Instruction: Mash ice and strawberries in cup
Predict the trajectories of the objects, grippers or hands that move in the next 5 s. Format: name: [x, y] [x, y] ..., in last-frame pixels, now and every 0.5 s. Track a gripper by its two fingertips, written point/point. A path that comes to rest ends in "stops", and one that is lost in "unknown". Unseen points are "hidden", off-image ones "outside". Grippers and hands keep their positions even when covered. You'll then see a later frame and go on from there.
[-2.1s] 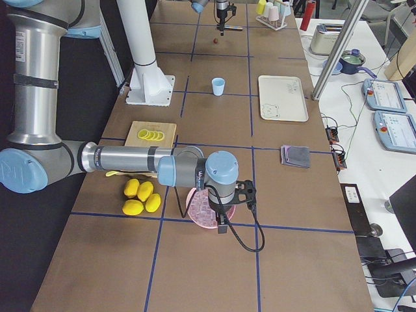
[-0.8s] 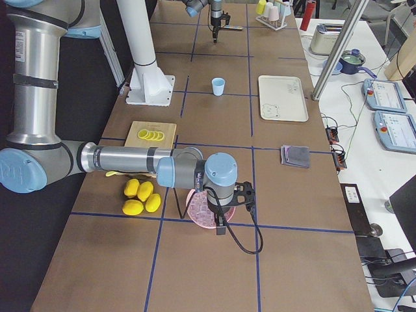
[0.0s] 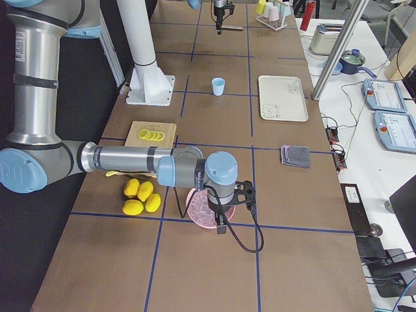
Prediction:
small red strawberry: [219, 33] [224, 33] [226, 40] [223, 61] [221, 76] [221, 78] [221, 79] hidden hidden hidden hidden
robot's left gripper: [219, 33]/[218, 35] [225, 28]/[224, 30] [226, 38]/[226, 41] [222, 62]/[222, 65] [220, 75]/[220, 78] [218, 76]/[219, 80] [219, 71]/[220, 80] [227, 56]/[226, 64] [240, 29]/[238, 37] [241, 9]/[238, 14] [237, 8]/[234, 14]

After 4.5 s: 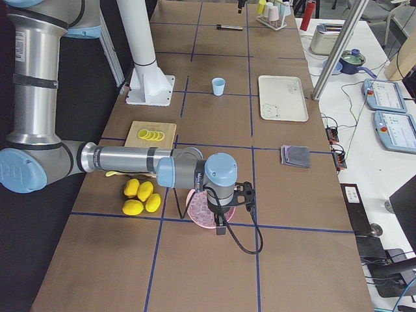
metal muddler with black tip: [229, 27] [229, 27] [229, 27] [229, 27] [229, 27] [230, 27] [230, 27] [233, 27] [244, 24] [255, 22] [257, 23]
robot's left gripper: [241, 9]/[238, 14] [237, 9]/[234, 14] [237, 16]/[236, 22] [234, 26]/[233, 31] [234, 27]/[232, 32] [233, 28]/[232, 32] [233, 28]/[232, 31] [235, 28]/[234, 30] [252, 24]/[250, 26] [266, 21]/[264, 22] [266, 20]/[263, 20]

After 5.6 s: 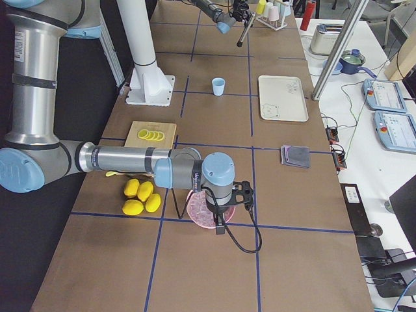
metal muddler with black tip: [246, 30] [234, 42] [222, 54] [217, 62] [219, 65] [218, 69] [217, 73] [221, 67] [225, 59] [229, 51] [234, 43]
robot's left gripper: [250, 27]/[245, 27] [235, 38]/[230, 38] [219, 52]/[214, 53] [219, 59]/[214, 59] [221, 61]/[217, 61] [222, 67]/[217, 68] [220, 69]/[215, 70] [223, 62]/[218, 63] [229, 54]/[224, 55] [232, 52]/[228, 53] [235, 48]/[231, 51]

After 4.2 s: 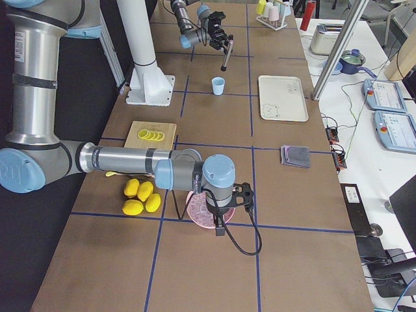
metal muddler with black tip: [227, 56] [231, 48] [236, 40] [239, 31] [240, 21] [239, 14] [236, 19] [233, 23] [230, 25] [228, 27] [228, 28]
robot's left gripper: [231, 52]/[226, 54] [233, 50]/[229, 52] [238, 47]/[235, 50] [246, 34]/[243, 37] [248, 20]/[246, 24] [242, 15]/[241, 18] [236, 19]/[236, 22] [236, 24]/[236, 26] [233, 26]/[233, 28] stops

